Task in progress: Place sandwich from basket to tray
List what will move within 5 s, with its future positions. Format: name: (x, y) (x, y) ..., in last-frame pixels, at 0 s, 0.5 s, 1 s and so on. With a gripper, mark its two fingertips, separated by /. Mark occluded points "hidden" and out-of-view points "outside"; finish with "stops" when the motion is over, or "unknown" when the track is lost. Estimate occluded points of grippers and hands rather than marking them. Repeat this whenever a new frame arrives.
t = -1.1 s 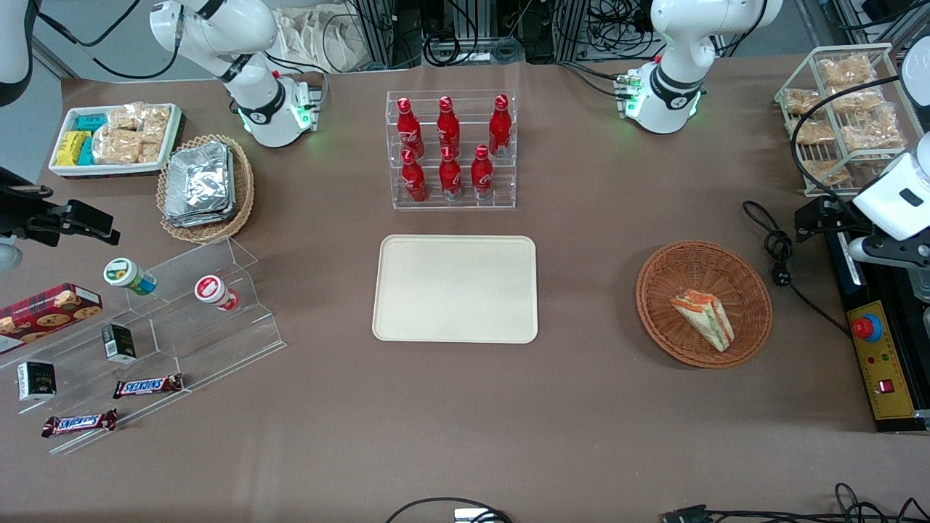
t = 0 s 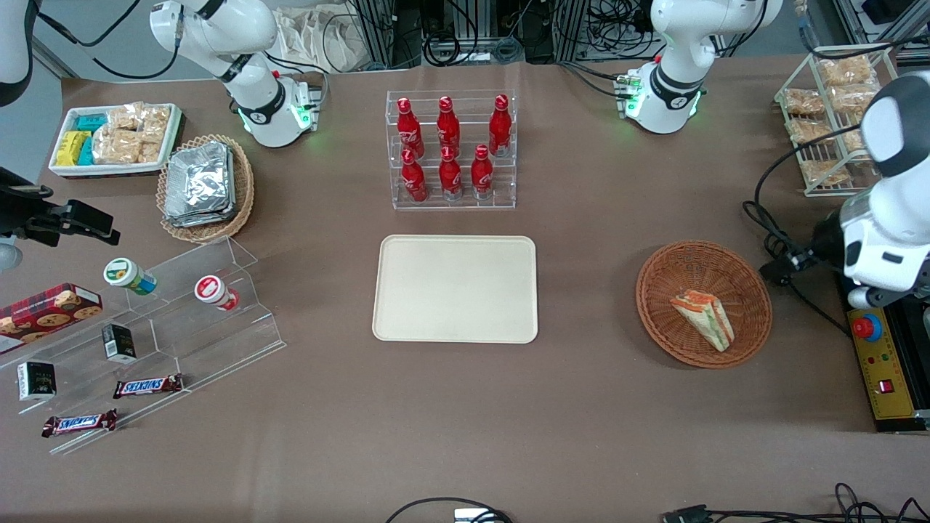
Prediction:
wrapped triangular sandwich: (705, 318) (705, 318) (705, 318) (705, 318) (710, 318) (706, 312) (653, 298) (548, 293) (507, 307) hidden (504, 307)
gripper: (766, 273)/(809, 251) (727, 309)/(754, 279) (701, 319)/(724, 288) (698, 326)/(719, 295) (703, 324)/(713, 309) (731, 310)/(737, 303) (649, 286)/(657, 283) (542, 280)/(549, 279) (496, 295)/(503, 294) (498, 296)/(512, 294) (516, 317)/(557, 307)

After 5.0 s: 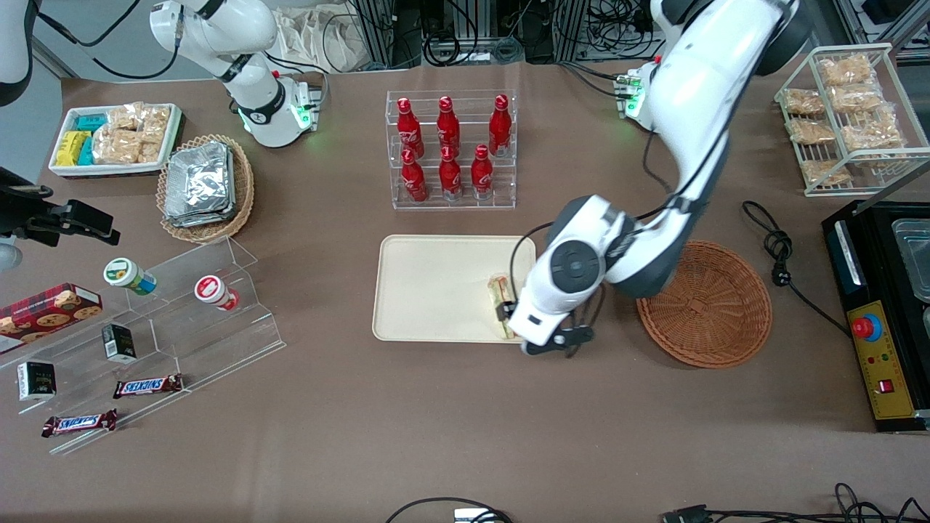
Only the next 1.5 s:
gripper: (512, 316)/(550, 306) (599, 299)/(647, 282) (683, 238)/(739, 226) (769, 210)/(830, 210)

